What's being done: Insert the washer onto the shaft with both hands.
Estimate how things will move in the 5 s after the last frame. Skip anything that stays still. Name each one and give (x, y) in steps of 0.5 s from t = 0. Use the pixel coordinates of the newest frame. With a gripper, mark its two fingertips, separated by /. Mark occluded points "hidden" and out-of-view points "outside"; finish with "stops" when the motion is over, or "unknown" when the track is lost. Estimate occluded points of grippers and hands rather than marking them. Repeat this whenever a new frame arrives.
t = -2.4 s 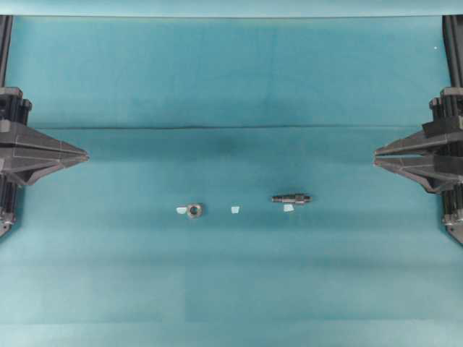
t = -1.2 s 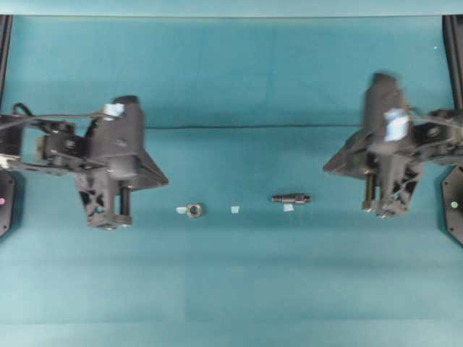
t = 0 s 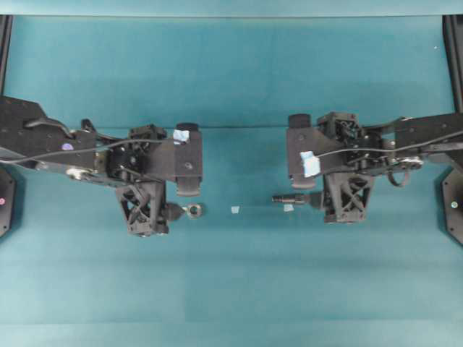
robot's left gripper: (187, 173)/(187, 213) (193, 176)/(194, 217) (197, 187)/(197, 227) (200, 191)/(200, 230) (199, 192)/(198, 230) (198, 192)/(198, 230) (198, 193)/(198, 230) (198, 196)/(198, 227) (197, 197)/(197, 226) (197, 205)/(197, 222) (197, 207)/(196, 224)
robot's right gripper: (305, 191)/(303, 169) (294, 207)/(290, 158) (300, 212)/(297, 165) (298, 215)/(295, 171) (297, 219)/(294, 175) (300, 219)/(298, 177) (299, 219)/(296, 177) (299, 216)/(296, 182) (298, 210)/(296, 187) (297, 202)/(297, 193) (297, 196)/(297, 192)

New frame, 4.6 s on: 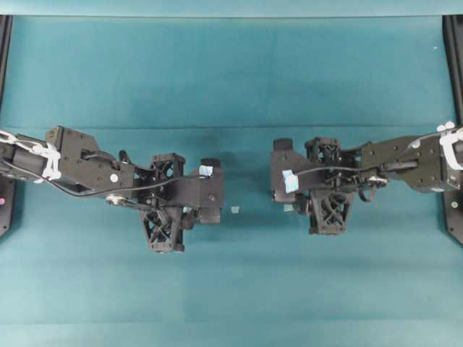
silver metal washer: (194, 210) (194, 210) (194, 210) (196, 209) (201, 205) (207, 202) (211, 200) (212, 199) (217, 199) (227, 198) (232, 198)
dark metal shaft: (292, 199) (292, 199) (292, 199) (290, 199) (286, 198) (282, 198) (278, 198) (276, 198) (272, 198) (264, 199) (256, 202)
robot's left gripper: (197, 206)/(196, 223) (197, 207)/(196, 224) (196, 207)/(196, 224) (197, 207)/(196, 224) (196, 204)/(195, 221) (206, 198)/(205, 216) (212, 189)/(212, 207) (212, 190)/(212, 208) (217, 189)/(218, 207) (226, 188)/(226, 206) (232, 189)/(233, 207)
robot's right gripper: (297, 199)/(297, 192) (297, 196)/(297, 192) (297, 200)/(297, 195) (295, 200)/(295, 196) (289, 201)/(289, 196) (287, 198)/(288, 193) (283, 201)/(284, 196) (281, 200)/(282, 196) (278, 202)/(279, 197) (270, 202)/(270, 198) (262, 204)/(262, 199)

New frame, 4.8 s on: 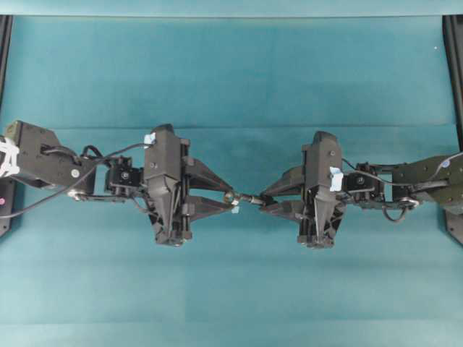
silver metal washer: (231, 198) (232, 199) (233, 198) (239, 200) (245, 201) stops
dark metal shaft: (258, 200) (254, 205) (254, 205) (253, 204) (252, 202) (251, 202) (248, 202) stops
robot's left gripper: (232, 188)/(233, 207) (232, 189)/(233, 207) (233, 188)/(234, 206) (241, 192)/(241, 211) (244, 193)/(245, 211) (244, 194)/(245, 212) (248, 195)/(249, 213) (251, 195)/(251, 213) (251, 187)/(252, 212) (251, 172)/(254, 215) (238, 169)/(240, 213)
robot's right gripper: (264, 203)/(264, 198) (262, 208)/(262, 204) (261, 207)/(261, 203) (258, 205)/(258, 200) (258, 205)/(258, 200) (257, 204)/(257, 200) (254, 204)/(254, 199) stops

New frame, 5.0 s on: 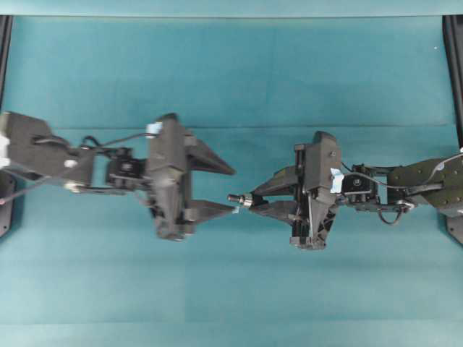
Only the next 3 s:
robot's left gripper: (238, 169)/(240, 213) (201, 167)/(202, 211) (197, 167)/(198, 210) stops

